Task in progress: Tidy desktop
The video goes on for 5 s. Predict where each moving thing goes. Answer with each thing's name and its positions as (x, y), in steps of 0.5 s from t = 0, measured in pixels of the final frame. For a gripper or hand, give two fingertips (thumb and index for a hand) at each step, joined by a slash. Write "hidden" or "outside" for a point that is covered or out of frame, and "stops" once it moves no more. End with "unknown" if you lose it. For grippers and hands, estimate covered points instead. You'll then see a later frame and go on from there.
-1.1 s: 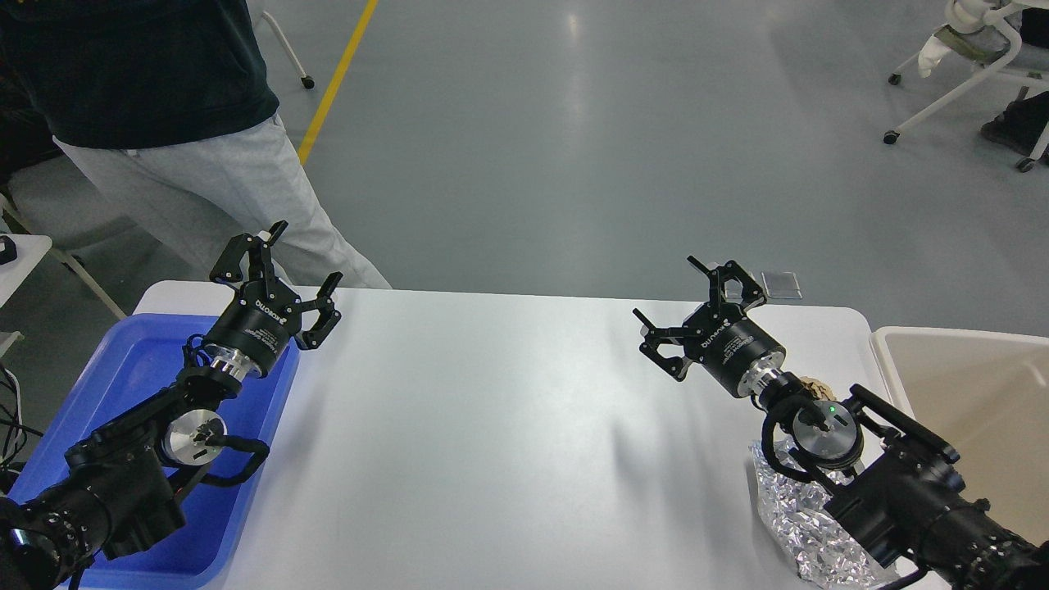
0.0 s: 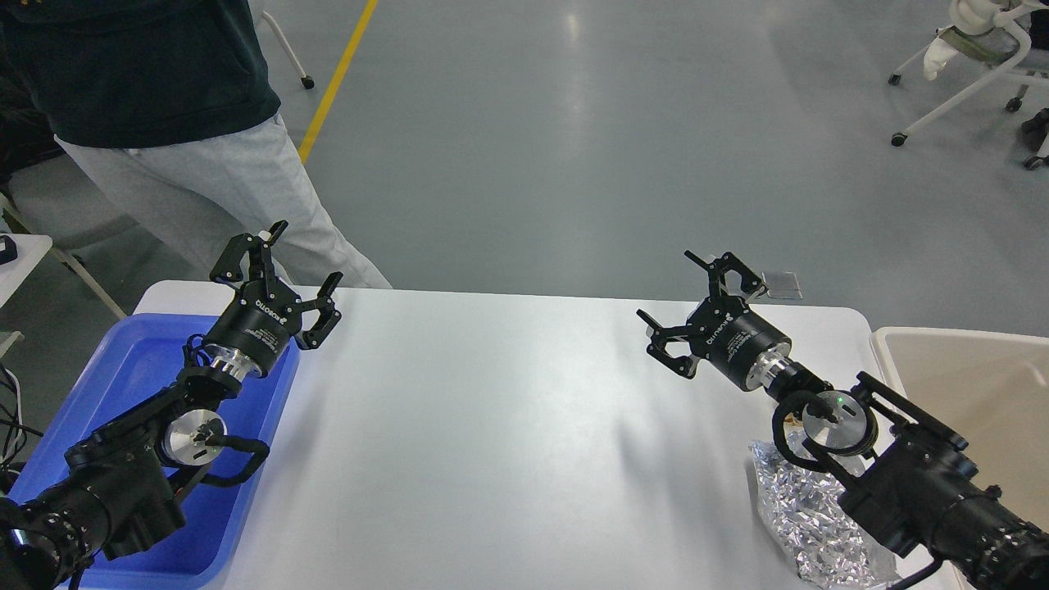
crinkled silver foil bag: (821, 508) (821, 508) (821, 508) (821, 508) (821, 508) (821, 508) (821, 508) (818, 508) (804, 504) (798, 492) (811, 435)
hand on the left: outside outside outside outside outside (63, 141)/(56, 153) (54, 133)/(51, 143) outside outside outside (46, 54)/(59, 82)
hand on the right: outside outside outside outside (17, 30)/(13, 50) (71, 90)/(69, 102) (70, 93)/(65, 102) (75, 91)/(69, 101) (65, 90)/(56, 100) (43, 87)/(30, 107) (46, 40)/(62, 79)
robot's right gripper: (693, 254)/(648, 305) (696, 228)/(666, 288) (729, 239)/(729, 300) (794, 290)/(823, 338) (812, 388)/(864, 409) (814, 473)/(871, 475) (800, 483)/(852, 482) (810, 479)/(842, 478) (827, 486)/(827, 486) (823, 473)/(823, 473) (831, 432)/(831, 432)

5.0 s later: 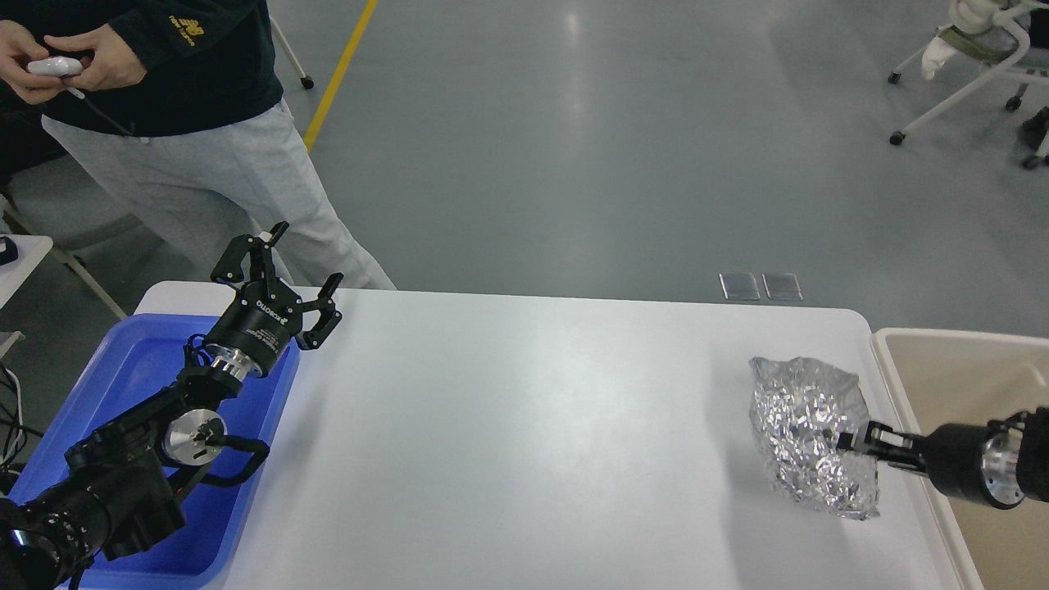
crinkled silver foil bag: (811, 434) (879, 366) (980, 324) (1034, 383) (1035, 433) (1011, 444) hidden hidden hidden hidden hidden
hand on the left: (46, 54)/(59, 82) (21, 38)/(36, 66) outside outside outside outside outside outside (24, 93)/(28, 108) (65, 151)/(55, 168) (33, 120)/(36, 142)
hand on the right: (46, 39)/(62, 79) (31, 29)/(26, 52) (3, 11)/(0, 26) (2, 20)/(0, 38) (2, 18)/(0, 36) (3, 15)/(0, 33) (2, 15)/(0, 33) (2, 22)/(3, 41) (25, 67)/(39, 88) (153, 138)/(167, 148) (266, 123)/(276, 133)
robot's right gripper: (831, 431)/(831, 431) (889, 355)/(889, 355) (1018, 318)/(1018, 318) outside outside (1039, 417)/outside (1016, 381)/outside (995, 280)/(1017, 334) (967, 187)/(914, 245) (873, 180)/(810, 228) (796, 198)/(736, 242)

